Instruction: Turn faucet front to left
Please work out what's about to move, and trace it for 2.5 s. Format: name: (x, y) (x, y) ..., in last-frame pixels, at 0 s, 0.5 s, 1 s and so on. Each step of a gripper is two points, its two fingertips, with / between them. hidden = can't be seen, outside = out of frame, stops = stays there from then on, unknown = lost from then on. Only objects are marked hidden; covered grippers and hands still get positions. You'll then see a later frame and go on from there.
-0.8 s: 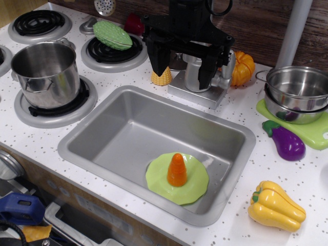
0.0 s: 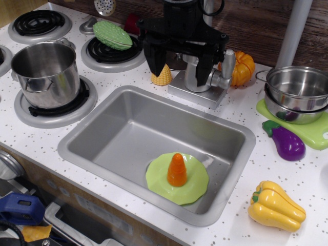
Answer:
black robot gripper: (157, 76)/(200, 86) (157, 68)/(198, 78) (156, 59)/(197, 69) (152, 49)/(185, 58) (145, 37)/(167, 45) (139, 28)/(153, 34)

